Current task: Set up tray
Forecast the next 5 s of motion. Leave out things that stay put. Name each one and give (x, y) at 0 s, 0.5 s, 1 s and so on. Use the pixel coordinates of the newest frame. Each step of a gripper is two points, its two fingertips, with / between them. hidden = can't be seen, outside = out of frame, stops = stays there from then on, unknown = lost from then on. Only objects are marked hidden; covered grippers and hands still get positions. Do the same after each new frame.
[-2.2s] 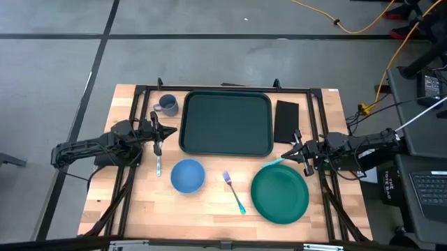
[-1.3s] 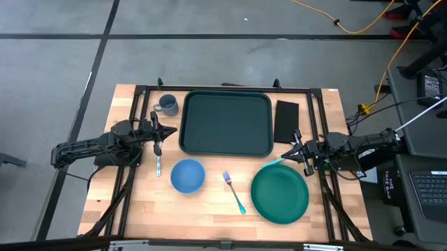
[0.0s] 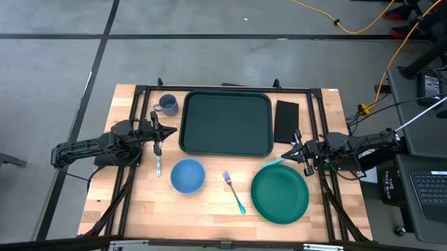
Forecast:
robot's right gripper: (282, 157)/(281, 156) (282, 157)/(281, 156) (282, 157)/(281, 156) (282, 157)/(281, 156) (282, 157)/(281, 156) (282, 157)/(281, 156) (282, 157)/(281, 156) (282, 157)/(281, 156) (282, 157)/(281, 156) (282, 157)/(281, 156) (280, 146)/(280, 145)

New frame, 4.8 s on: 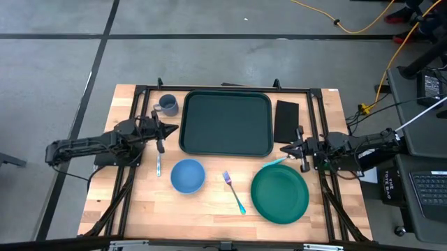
robot's left gripper: (179, 127)/(179, 127) (183, 118)/(183, 118) (180, 110)/(180, 110) (177, 105)/(177, 105) (176, 103)/(176, 103) (175, 103)/(176, 105) (169, 101)/(173, 107) stops
robot's right gripper: (280, 150)/(280, 149) (280, 142)/(280, 142) (281, 139)/(281, 139) stops

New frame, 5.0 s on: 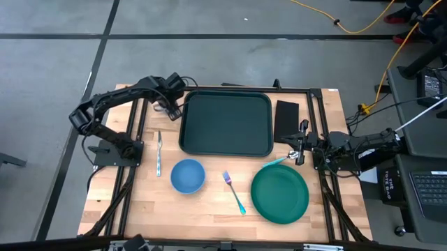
grey-blue mug: (168, 105) (168, 105) (168, 105) (166, 105) (168, 104) (175, 103) (183, 106) (194, 102) (198, 99) (201, 98) (203, 97)
robot's left gripper: (170, 103)/(173, 109) (171, 107)/(174, 113) (172, 108)/(174, 114) (172, 111)/(172, 111) (168, 106)/(168, 106) (174, 109)/(174, 109) (184, 113)/(184, 113) (196, 106)/(196, 106) (199, 110)/(199, 110) (204, 106)/(204, 106) (203, 103)/(203, 103)

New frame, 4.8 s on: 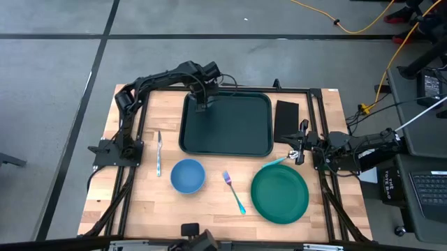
robot's left gripper: (204, 103)/(204, 103) (204, 103)/(204, 104) (204, 104)/(204, 104) (205, 104)/(205, 104) (205, 103)/(205, 105) (205, 101)/(205, 106) (204, 98)/(204, 103) (205, 96)/(204, 101) (210, 107)/(210, 107) (215, 116)/(215, 116) (210, 127)/(210, 127)

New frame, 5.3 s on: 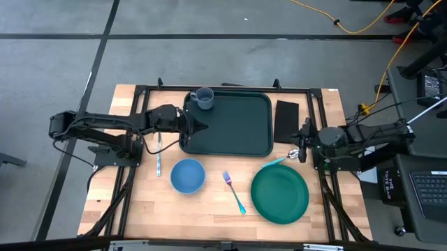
robot's right gripper: (284, 138)/(284, 138) (283, 147)/(283, 146) (291, 161)/(291, 161) (302, 174)/(302, 174) (307, 181)/(307, 180) (306, 181)/(307, 180) (306, 181)/(308, 180) (304, 179)/(309, 175) (303, 180)/(308, 176) (302, 181)/(308, 178) (300, 183)/(305, 180)

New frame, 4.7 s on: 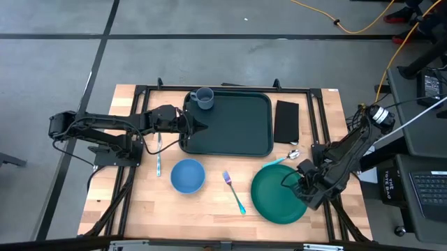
green plate: (280, 194) (281, 193) (279, 196) (277, 197) (275, 190) (271, 177) (265, 164) (259, 155) (255, 151) stops
robot's left gripper: (208, 127)/(208, 127) (208, 128)/(208, 129) (208, 128)/(208, 128) (206, 127)/(206, 127) (200, 136)/(200, 136) (200, 138)/(200, 139) (209, 138)/(208, 140) (219, 141)/(218, 146) (226, 155)/(223, 159) stops
robot's right gripper: (302, 181)/(307, 178) (302, 182)/(307, 179) (299, 186)/(303, 184) (299, 185)/(300, 185) (297, 180)/(297, 180) (299, 166)/(299, 166) (293, 156)/(293, 156) (285, 145)/(285, 145) (281, 139)/(281, 139) stops

